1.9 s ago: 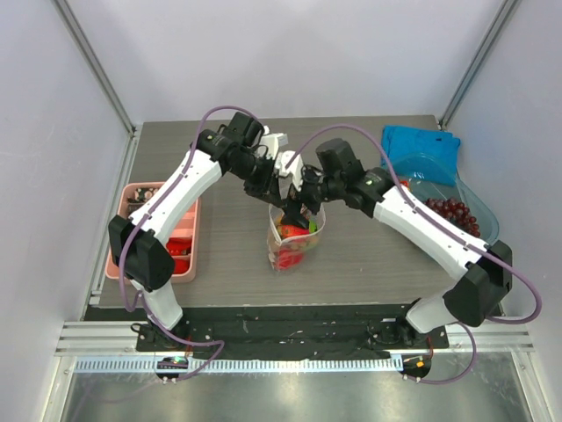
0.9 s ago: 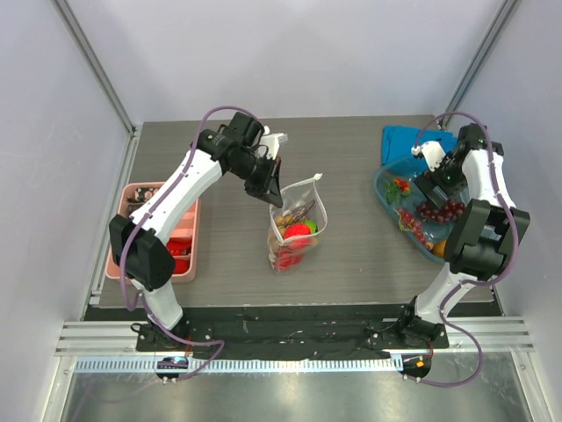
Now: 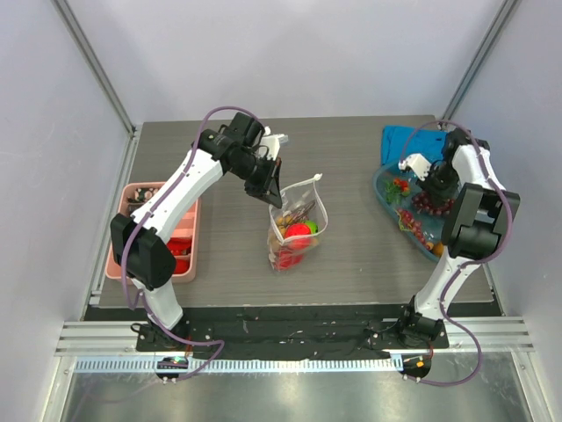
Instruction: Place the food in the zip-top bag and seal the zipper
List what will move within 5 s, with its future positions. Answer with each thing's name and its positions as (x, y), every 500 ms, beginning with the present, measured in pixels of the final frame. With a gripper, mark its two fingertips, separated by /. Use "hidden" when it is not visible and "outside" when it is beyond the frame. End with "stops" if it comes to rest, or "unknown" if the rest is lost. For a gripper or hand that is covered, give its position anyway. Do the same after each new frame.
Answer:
large dark red grape bunch: (440, 206) (403, 172) (365, 139) (310, 140) (299, 183) (297, 208) hidden (298, 209) (298, 207) (299, 208) (292, 217)
robot's right gripper: (437, 204)/(437, 204) (438, 168)/(438, 167) (395, 123)/(396, 123) (316, 136)/(316, 135) (296, 191)/(296, 190) (311, 186)/(311, 185) (303, 213)/(303, 212) (299, 203)/(299, 176) (319, 203)/(334, 183) (320, 205)/(320, 205) (316, 208)/(329, 199)

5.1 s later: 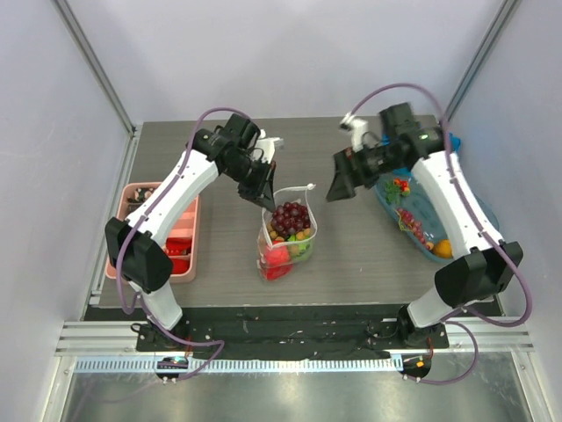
orange: (445, 249) (445, 249) (446, 248) (449, 240) (409, 202) (297, 213) (292, 239) stops
cherry tomato sprig with leaves: (397, 189) (397, 189) (397, 189) (397, 189) (397, 189) hidden (397, 189) (397, 189) (397, 190) (403, 187) (417, 181)
robot's right gripper: (328, 198)/(345, 187) (427, 207)/(450, 199) (439, 254)/(464, 244) (439, 248)/(456, 241) (401, 165)/(418, 152) (290, 219)/(296, 197) (301, 197)/(313, 173) (393, 175)/(414, 169) (391, 188)/(414, 184) (394, 191)/(410, 187) (410, 189)/(416, 187)

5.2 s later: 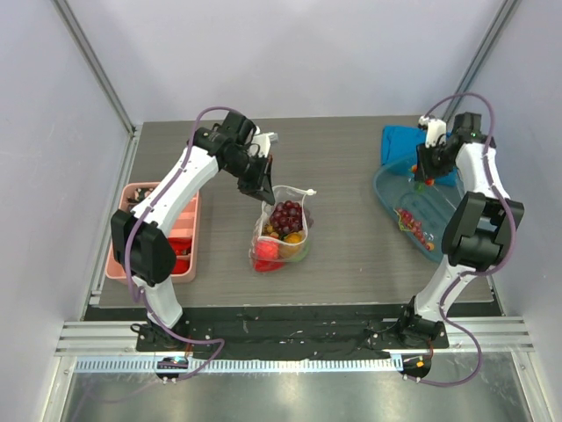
large dark red grape bunch: (288, 217) (288, 218) (288, 218) (288, 218) (290, 217) (293, 217) (295, 218) (296, 218) (300, 217) stops
cherry tomato sprig with leaves: (421, 178) (370, 151) (297, 197) (281, 226) (284, 224) (287, 223) (288, 223) (288, 223) (285, 222) stops
robot's right gripper: (415, 178)/(421, 177) (364, 151)/(367, 147) (296, 201)/(297, 196) (283, 230)/(283, 223) (280, 228)/(285, 198) (339, 202)/(345, 177) (321, 211)/(321, 189) (312, 208)/(312, 201) (314, 207)/(314, 205) (319, 221)/(320, 207) (315, 209)/(318, 198)

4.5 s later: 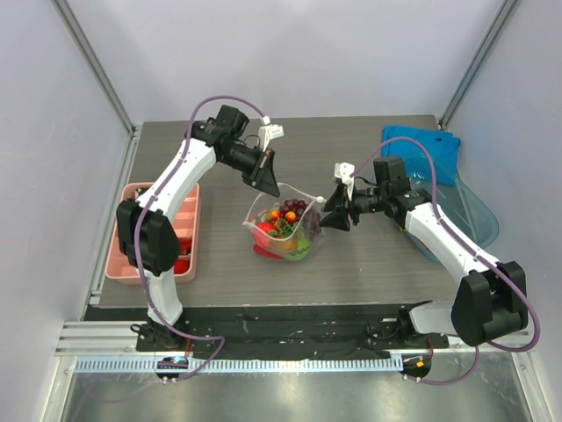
clear polka-dot zip-top bag: (285, 224) (285, 223) (285, 222) (288, 226) (292, 229) stops
large dark red grape bunch: (302, 215) (302, 215) (302, 214) (308, 222) (313, 229) stops
robot's left gripper: (279, 194)/(279, 194) (279, 194)/(279, 194) (280, 177)/(283, 180) (309, 192)/(310, 203) (325, 206)/(326, 217) (329, 213)/(329, 216) (327, 212)/(327, 218) (328, 208)/(328, 214) (328, 210)/(329, 211) (317, 210)/(317, 210) (284, 206)/(285, 207)
robot's right gripper: (320, 223)/(321, 210) (315, 206)/(317, 197) (317, 205)/(317, 205) (321, 212)/(321, 212) (323, 216)/(323, 216) (323, 215)/(323, 215) (323, 217)/(323, 217) (323, 217)/(323, 217) (323, 217)/(323, 217) (325, 218)/(325, 218) (336, 213)/(336, 213)

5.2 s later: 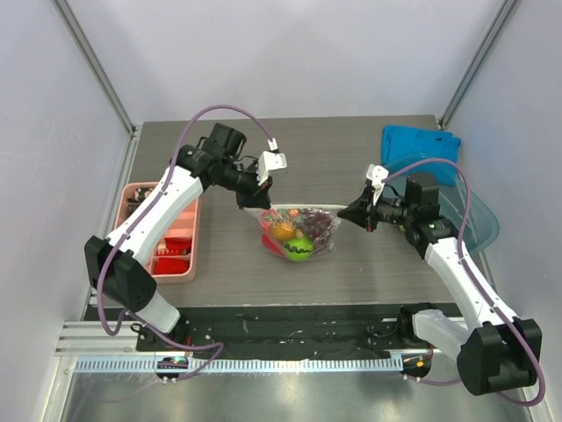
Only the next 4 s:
clear polka-dot zip-top bag: (297, 230) (299, 229) (298, 229) (298, 229) (293, 208) (286, 195) (289, 226) stops
large dark red grape bunch: (317, 228) (319, 225) (319, 225) (319, 225) (311, 203) (304, 191) (309, 230) (307, 236) (307, 236)
orange: (283, 230) (285, 228) (285, 228) (285, 227) (281, 204) (278, 203) hidden hidden (284, 219)
cherry tomato sprig with leaves: (284, 215) (285, 213) (285, 214) (285, 214) (282, 194) (275, 207) hidden (277, 244) (277, 244)
robot's left gripper: (270, 205)/(270, 206) (249, 203)/(250, 203) (266, 187)/(270, 203) (295, 208)/(295, 214) (293, 168)/(293, 168) (288, 207)/(288, 207) (289, 246)/(289, 252) (281, 183)/(294, 210) (185, 156)/(211, 151)
robot's right gripper: (340, 212)/(340, 212) (343, 210)/(343, 210) (342, 212)/(342, 212) (342, 212)/(342, 212) (337, 212)/(349, 191) (350, 198)/(367, 180) (352, 202)/(371, 185) (355, 198)/(375, 184) (369, 168)/(394, 168)

